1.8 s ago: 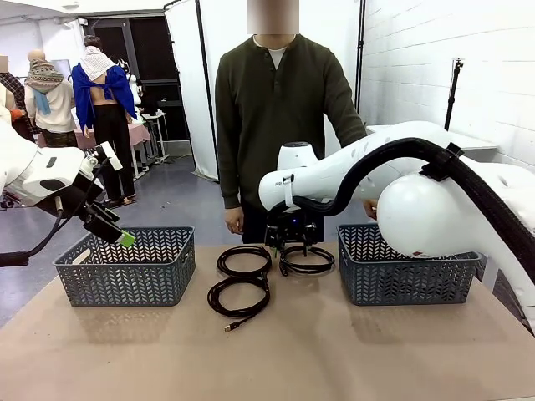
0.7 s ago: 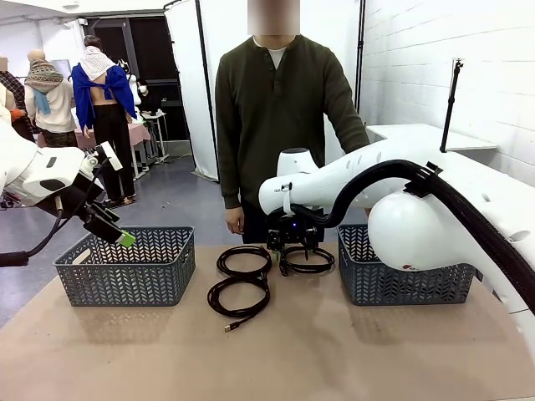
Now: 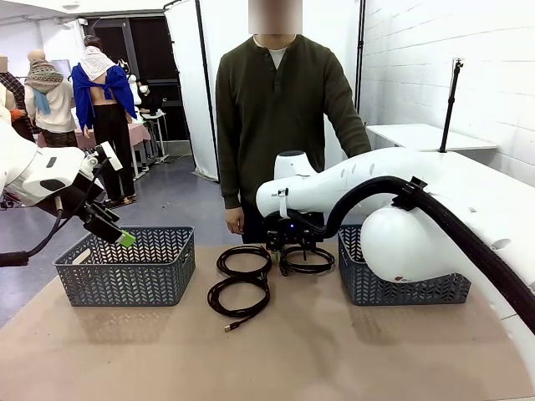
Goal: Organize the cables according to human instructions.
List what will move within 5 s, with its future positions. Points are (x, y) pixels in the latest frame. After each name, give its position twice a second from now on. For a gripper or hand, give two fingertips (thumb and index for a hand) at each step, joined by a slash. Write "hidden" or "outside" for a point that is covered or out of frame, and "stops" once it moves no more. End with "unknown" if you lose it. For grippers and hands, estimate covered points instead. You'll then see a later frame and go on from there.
coiled black power cable: (307, 261) (310, 260) (313, 259) (306, 249) (296, 233) (297, 220) (304, 223) (304, 222) (305, 215) (322, 205) (354, 199)
hand on the right: outside outside outside (369, 216)/(387, 221) (364, 217)/(379, 220) (338, 221)/(346, 224) (327, 223)/(330, 227) stops
robot's right gripper: (304, 260)/(277, 260) (300, 262)/(283, 262) (293, 260)/(288, 260) (288, 250)/(284, 250) (274, 232)/(270, 232) (292, 223)/(289, 225) (301, 228)/(299, 230) (301, 228)/(298, 230) (302, 221)/(300, 223) (323, 209)/(321, 211) (355, 203)/(355, 205)

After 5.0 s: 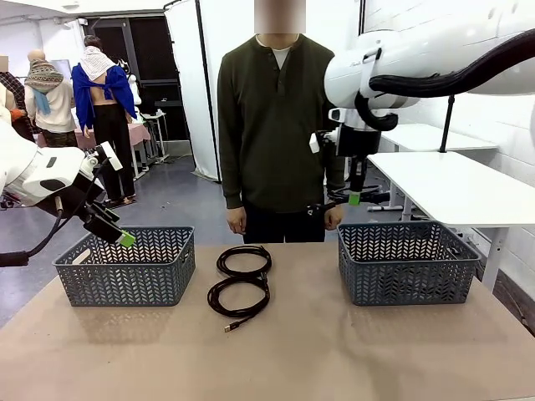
coiled black power cable: (354, 199) (384, 202) (395, 209) (399, 213) (400, 215) (402, 219) (403, 223) (403, 243) (401, 262) stops
robot's right gripper: (355, 203)/(355, 205) (383, 206)/(383, 208) (395, 212)/(395, 215) (400, 218)/(401, 220) (399, 218)/(400, 220) (399, 227)/(400, 230) (404, 228)/(405, 231) (404, 229)/(406, 233) (403, 221)/(409, 233) (403, 216)/(410, 232) (403, 216)/(410, 231)

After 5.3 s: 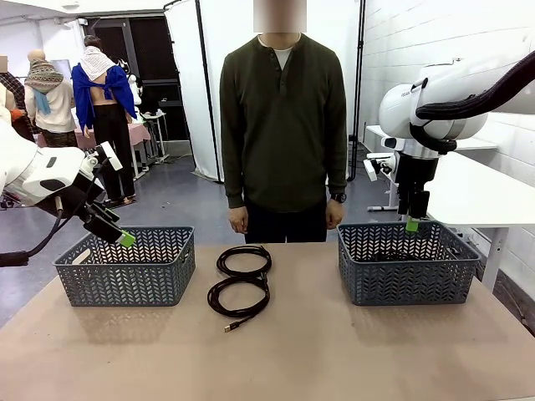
hand on the left: (246, 229)/(244, 233) (246, 229)/(244, 233) (246, 229)/(244, 233) (246, 230)/(244, 234) (247, 230)/(246, 234) (252, 229)/(250, 233) (259, 227)/(257, 232) (264, 226)/(261, 231) (255, 228)/(253, 232) (242, 230)/(241, 234) (236, 230)/(235, 234)
hand on the right: (328, 224)/(329, 229) (328, 224)/(329, 229) (327, 225)/(329, 230) (327, 225)/(329, 230) (333, 224)/(337, 229) (361, 218)/(372, 223) (383, 216)/(402, 219) (380, 219)/(402, 222) stops
robot's right gripper: (403, 216)/(410, 231) (383, 208)/(384, 222) (351, 203)/(346, 218) (335, 228)/(327, 246) (332, 241)/(324, 259) (332, 241)/(324, 259) (332, 240)/(324, 259) (332, 240)/(324, 259) (332, 240)/(324, 259) (320, 238)/(304, 251) (303, 247)/(276, 254)

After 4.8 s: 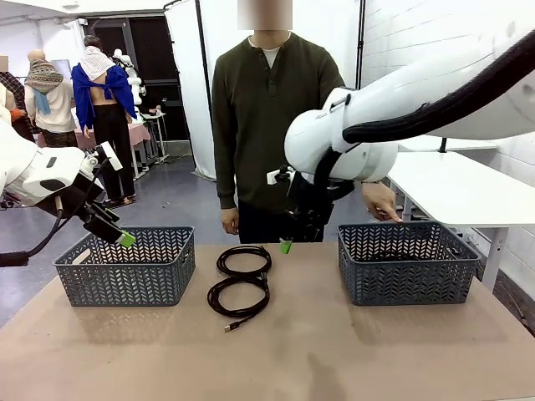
robot's right gripper: (309, 241)/(285, 251) (294, 253)/(265, 258) (293, 255)/(264, 261) (293, 255)/(263, 261) (294, 256)/(261, 260) (293, 262)/(259, 268) (292, 266)/(258, 270) (292, 277)/(258, 281) (292, 280)/(259, 283) (292, 280)/(259, 284) (291, 284)/(258, 286)

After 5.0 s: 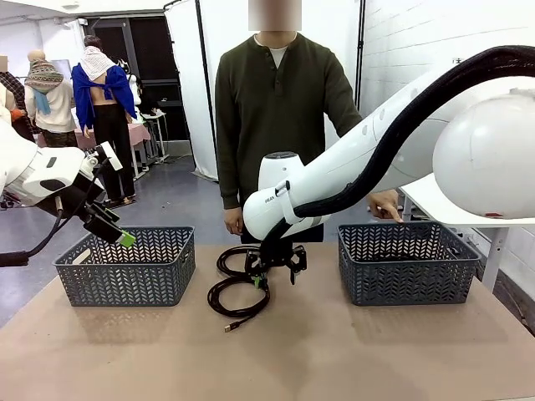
coiled black USB cable: (239, 299) (239, 299) (239, 299) (239, 299) (239, 299) (243, 299) (249, 296) (253, 289) (262, 275) (283, 260) (287, 257)
hand on the right: (379, 216)/(402, 222) (379, 216)/(402, 222) (379, 216)/(402, 222) (379, 216)/(402, 222) (379, 216)/(402, 222) (379, 216)/(402, 222) (379, 216)/(402, 222) (365, 218)/(386, 223) (341, 221)/(354, 225) (330, 224)/(334, 228) (325, 226)/(328, 231)
robot's right gripper: (291, 284)/(258, 286) (289, 287)/(256, 290) (292, 291)/(260, 293) (293, 293)/(260, 295) (293, 295)/(261, 298) (284, 295)/(268, 296) (279, 294)/(275, 294) (283, 286)/(279, 287) (289, 264)/(285, 266) (301, 246)/(298, 247) (302, 243)/(300, 244)

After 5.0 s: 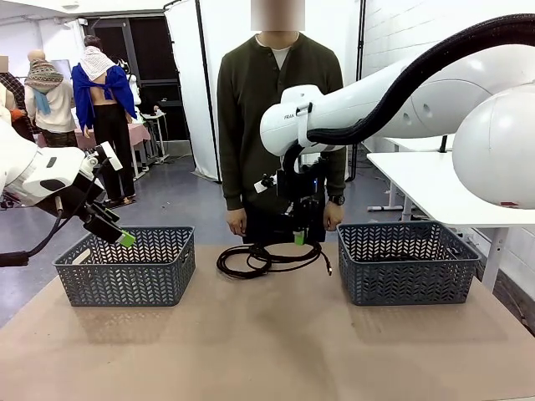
coiled black USB cable: (287, 257) (291, 253) (333, 230) (372, 211) (396, 205) (400, 205) (400, 205) (398, 208) (406, 219) (407, 225) (407, 229)
robot's right gripper: (302, 243)/(300, 244) (304, 240)/(301, 242) (339, 218)/(337, 220) (371, 200)/(371, 201) (390, 196)/(391, 197) (392, 194)/(392, 195) (392, 194)/(392, 196) (389, 198)/(390, 200) (392, 210)/(393, 212) (395, 217)/(396, 219) (393, 221)/(395, 223)

